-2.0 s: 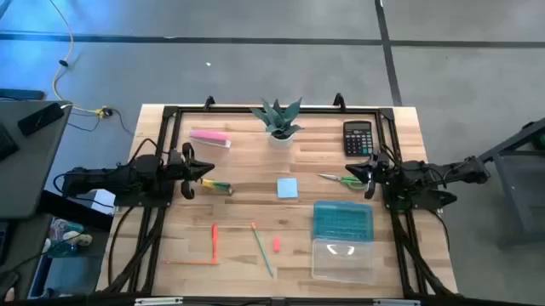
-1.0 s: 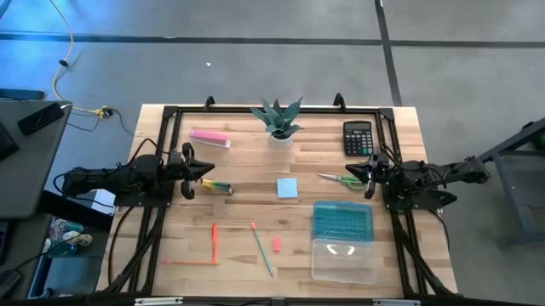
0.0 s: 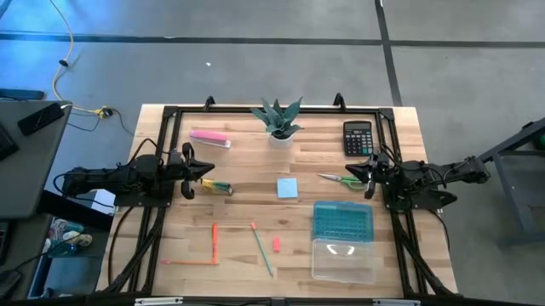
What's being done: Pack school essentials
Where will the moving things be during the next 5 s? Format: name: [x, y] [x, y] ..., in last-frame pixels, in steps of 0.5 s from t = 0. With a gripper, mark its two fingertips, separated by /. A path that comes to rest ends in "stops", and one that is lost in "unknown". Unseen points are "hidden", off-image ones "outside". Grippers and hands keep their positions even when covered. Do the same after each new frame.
robot's left gripper: [215, 167]/[215, 167] [215, 167]/[215, 167] [215, 166]/[215, 166] [214, 165]/[214, 165] [214, 164]/[214, 167] [213, 161]/[212, 167] [203, 149]/[200, 154] [207, 150]/[208, 154] [216, 179]/[219, 182] [215, 214]/[220, 217] [209, 230]/[217, 232]

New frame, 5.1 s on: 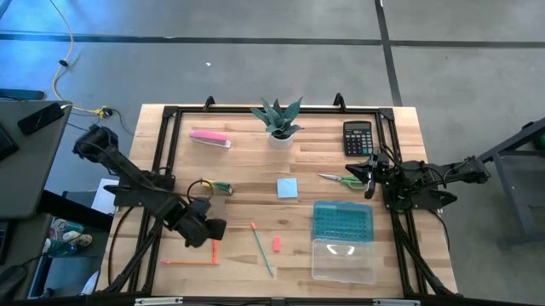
red pen: [215, 242] [215, 242] [215, 242] [211, 244] [214, 245] [226, 243] [250, 232] [270, 218] [280, 211] [284, 208] [288, 203]
robot's left gripper: [209, 231]/[217, 233] [210, 229]/[218, 231] [210, 227]/[217, 228] [211, 227]/[214, 227] [216, 228]/[219, 228] [228, 230]/[230, 230] [249, 212]/[251, 212] [271, 197]/[273, 198] [278, 191]/[279, 192] [281, 185]/[282, 186] [283, 178]/[284, 179]

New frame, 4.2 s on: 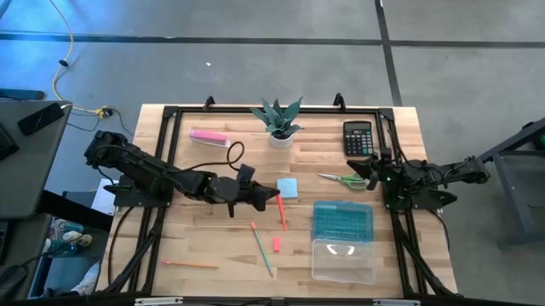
red pen: [281, 211] [285, 206] [290, 200] [293, 196] [293, 196] [293, 196] [293, 196] [293, 196] [307, 198] [328, 218] [338, 234]
robot's left gripper: [278, 190]/[280, 191] [282, 183]/[284, 184] [283, 178]/[284, 179] [283, 178]/[284, 179] [283, 178]/[284, 179] [283, 178]/[284, 179] [283, 178]/[284, 179] [283, 179]/[284, 180] stops
robot's right gripper: [346, 162]/[346, 162] [355, 163]/[355, 163] [351, 168]/[346, 165] [332, 182]/[330, 176] [308, 191]/[307, 185] [292, 197]/[292, 190] [288, 199]/[288, 192] [290, 198]/[290, 198] [302, 201]/[302, 201] [330, 225]/[330, 224] [344, 244]/[344, 243]

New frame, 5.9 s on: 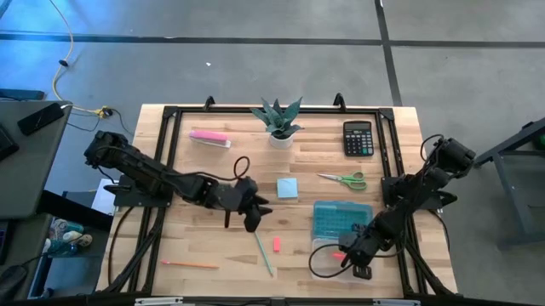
red pen: [351, 258] [348, 272] stops
robot's left gripper: [269, 203]/[272, 211] [256, 207]/[259, 217] [256, 203]/[258, 212] [260, 186]/[264, 194] [260, 179]/[265, 187] stops
robot's right gripper: [351, 263]/[351, 259] [336, 254]/[338, 247] [338, 205]/[342, 199] [354, 180]/[359, 174] [357, 176]/[361, 170] [353, 177]/[356, 170] [355, 182]/[358, 175] [356, 184]/[360, 177] [353, 184]/[357, 177] [353, 184]/[357, 178] [354, 184]/[355, 182]

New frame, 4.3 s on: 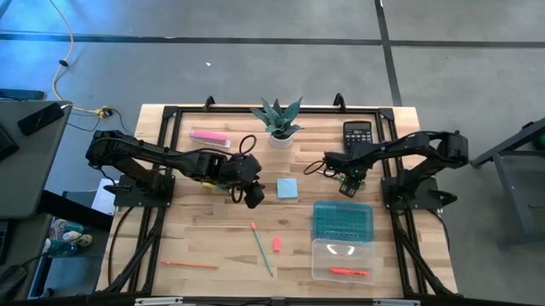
green scissors: [344, 180] [345, 179] [345, 178] [347, 176] [333, 186] [325, 212] stops
robot's right gripper: [353, 184]/[357, 177] [354, 184]/[355, 181] [355, 183]/[356, 182] [353, 184]/[354, 183] [344, 193]/[345, 192] [344, 207]/[345, 205] [336, 204]/[339, 199] [333, 199]/[338, 192] [348, 189]/[354, 182] [339, 179]/[344, 173] [323, 184]/[327, 180]

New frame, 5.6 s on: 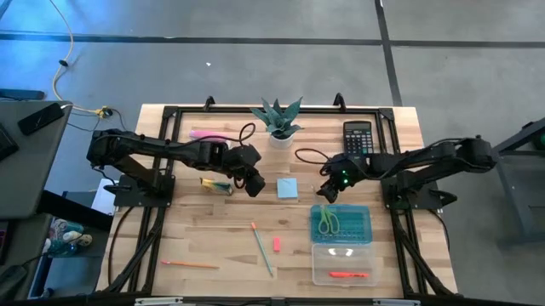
green scissors: [325, 212] [325, 212] [329, 211] [333, 209] [334, 209] [342, 221] [352, 243] [353, 250] [354, 258] [354, 262] [353, 262]
robot's right gripper: [317, 194]/[320, 189] [313, 198]/[316, 193] [313, 198]/[314, 196] [314, 199]/[314, 199] [314, 199]/[314, 199] [321, 212]/[321, 212] [332, 238]/[332, 238] [334, 252]/[334, 252] stops

